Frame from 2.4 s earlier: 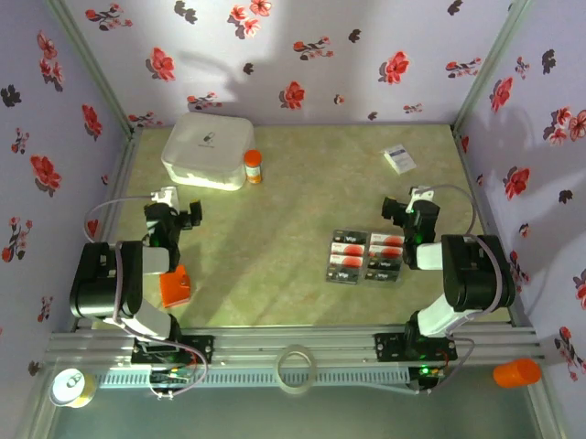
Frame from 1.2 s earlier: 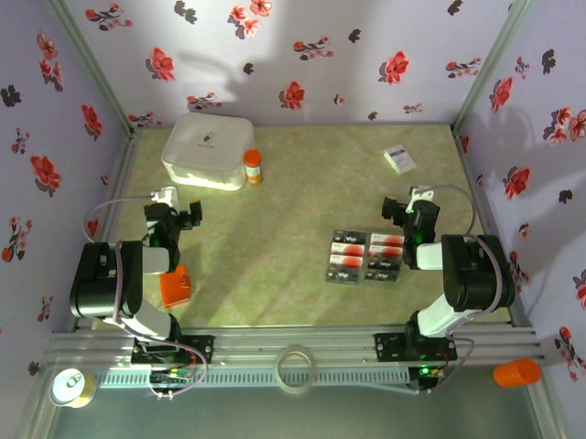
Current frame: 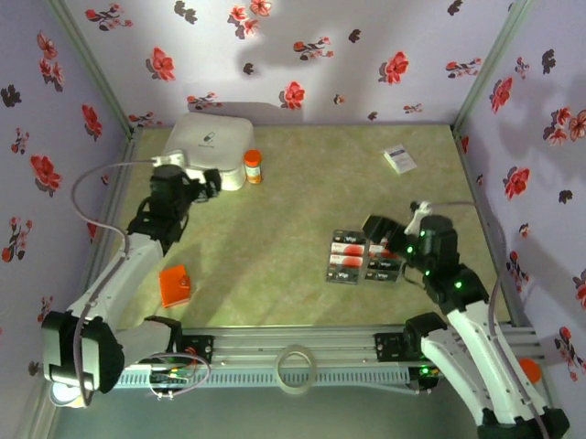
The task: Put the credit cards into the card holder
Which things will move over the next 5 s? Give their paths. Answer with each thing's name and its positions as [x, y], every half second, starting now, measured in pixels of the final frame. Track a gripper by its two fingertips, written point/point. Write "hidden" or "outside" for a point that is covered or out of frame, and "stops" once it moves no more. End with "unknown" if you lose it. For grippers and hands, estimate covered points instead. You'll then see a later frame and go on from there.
clear stand with credit cards: [364, 257] [364, 257] [364, 257] [364, 252] [360, 237] [357, 225] [358, 219] [358, 214] stops
robot's left gripper: [177, 178]/[211, 171] [192, 195]/[226, 189] [194, 199]/[227, 194] [194, 201]/[228, 196] [195, 203]/[228, 198] [195, 203]/[228, 198] [193, 206]/[226, 199] [169, 220]/[200, 204] [148, 210]/[177, 191] stops
robot's right gripper: [368, 219]/[388, 228] [341, 283]/[363, 290] [341, 280]/[365, 288] [345, 274]/[369, 283] [337, 256]/[361, 265] [332, 236]/[356, 244] [332, 235]/[355, 241] [258, 245]/[282, 247] [195, 258]/[209, 259] [180, 262]/[191, 261] [175, 267]/[187, 266]

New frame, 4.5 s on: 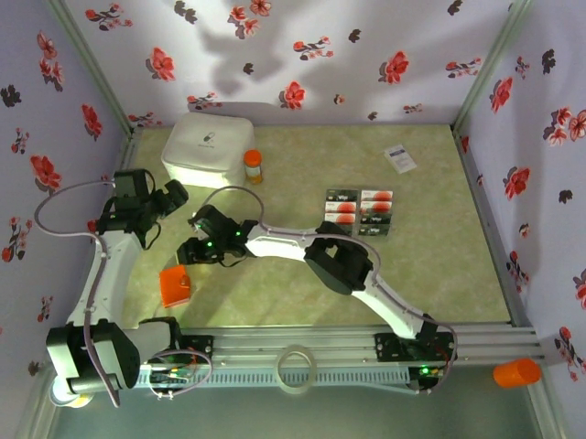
orange card holder: [175, 285] [175, 286] [174, 287] [194, 277] [245, 248] [283, 231] [290, 227] [288, 221] [288, 219] [289, 219] [285, 225]
robot's left gripper: [149, 212]/[177, 192] [149, 212]/[177, 192] [149, 212]/[177, 193] [151, 214]/[178, 194] [176, 209]/[200, 192] [232, 209]/[252, 199] [265, 204]/[281, 199] [277, 202]/[290, 197] [284, 198]/[291, 195] [289, 195]/[289, 195] [280, 205]/[280, 205]
robot's right gripper: [180, 262]/[191, 261] [175, 267]/[187, 266] [174, 271]/[184, 270] [184, 271]/[184, 271] [243, 219]/[243, 219] [292, 216]/[292, 216] [299, 209]/[299, 209] [300, 203]/[300, 204] [300, 201]/[300, 201] [302, 202]/[303, 203] [314, 213]/[327, 218]

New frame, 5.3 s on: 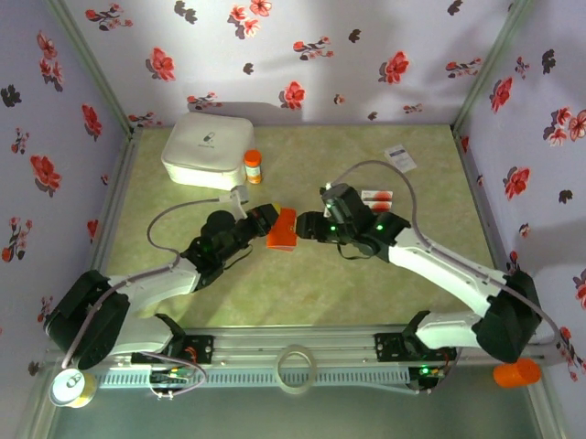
orange card holder: [282, 229] [281, 233] [281, 235] [286, 229] [288, 220] [290, 210] [292, 210] [295, 212] [303, 222] [307, 232] [304, 241]
robot's left gripper: [278, 206]/[279, 206] [278, 210]/[279, 209] [280, 214]/[281, 214] [279, 205]/[280, 205] [279, 190]/[280, 189] [281, 189]/[281, 188] [283, 187]/[283, 187] [284, 189]/[285, 188] [268, 199]/[285, 186] [278, 204]/[311, 206] [267, 213]/[300, 219]
robot's right gripper: [300, 225]/[317, 227] [283, 231]/[300, 231] [308, 242]/[314, 242] [318, 234]/[334, 238] [308, 227]/[316, 233] [307, 220]/[311, 225] [304, 218]/[308, 223] [304, 218]/[304, 219] [315, 229]/[316, 229] [316, 241]/[316, 242] [317, 243]/[317, 243]

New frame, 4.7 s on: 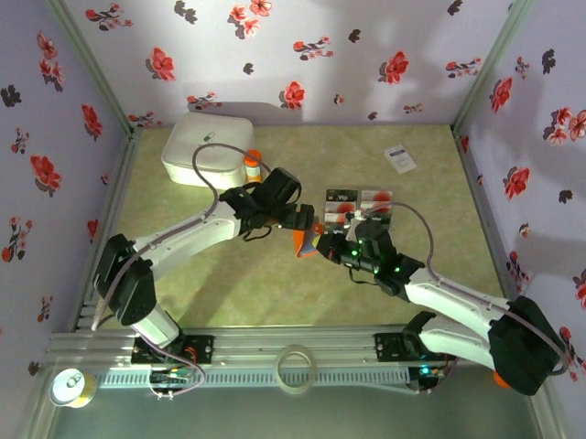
orange card holder: [307, 235] [303, 244] [299, 253] [295, 258] [289, 261] [289, 265] [289, 265] [289, 267] [287, 269] [285, 272] [283, 274]
robot's left gripper: [273, 211]/[306, 216] [258, 221]/[291, 228] [244, 242]/[275, 250] [243, 244]/[274, 253] [246, 248]/[277, 261] [244, 249]/[274, 263] [245, 250]/[274, 264] [245, 251]/[274, 265] [244, 251]/[274, 265] [242, 253]/[271, 267] [236, 258]/[265, 273]
robot's right gripper: [316, 242]/[316, 242] [317, 243]/[318, 243] [318, 259]/[318, 259] [309, 266]/[310, 266] [304, 269]/[304, 269] [306, 270]/[311, 272] [323, 260]/[335, 266] [306, 251]/[327, 254] [313, 255]/[326, 256] [320, 265]/[321, 265] [314, 265]/[322, 267]

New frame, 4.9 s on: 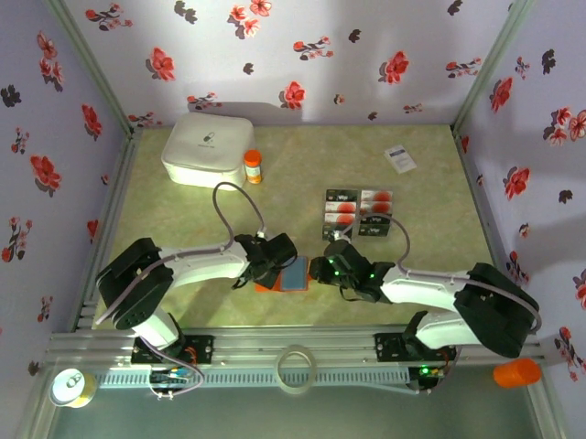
robot's left gripper: [236, 258]/[265, 273] [236, 258]/[265, 273] [236, 258]/[265, 273] [236, 259]/[266, 273] [247, 247]/[278, 260] [275, 246]/[308, 250] [261, 271]/[291, 270] [262, 269]/[291, 270] [256, 271]/[286, 273] [251, 269]/[281, 271] [271, 255]/[300, 256]
robot's right gripper: [312, 266]/[320, 268] [308, 262]/[308, 262] [304, 264]/[305, 264] [324, 272]/[325, 273] [324, 272]/[325, 272] [324, 272]/[325, 272] [324, 272]/[325, 272] [325, 272]/[325, 273] [316, 260]/[317, 260] [307, 260]/[308, 261] [314, 259]/[314, 259]

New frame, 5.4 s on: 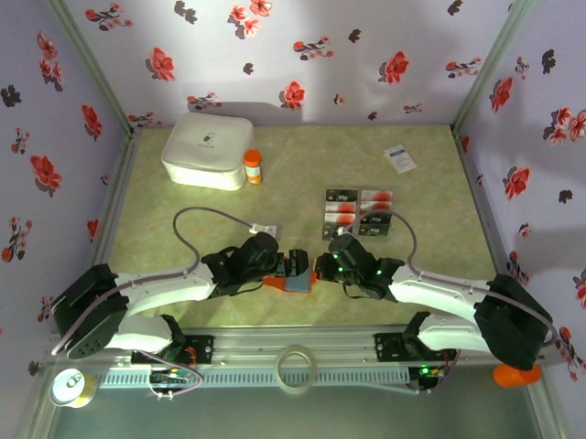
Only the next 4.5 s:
robot's left gripper: [277, 258]/[305, 258] [270, 265]/[298, 264] [266, 269]/[295, 271] [264, 267]/[293, 272] [262, 266]/[291, 271] [259, 266]/[289, 271] [259, 266]/[283, 270] stops
robot's right gripper: [318, 264]/[318, 265] [315, 269]/[315, 269] [320, 269]/[321, 269] [306, 256]/[306, 256] [301, 259]/[301, 259] [294, 258]/[295, 258] [293, 258]/[293, 258] [290, 254]/[299, 257] [287, 257]/[297, 259] [283, 256]/[291, 258]

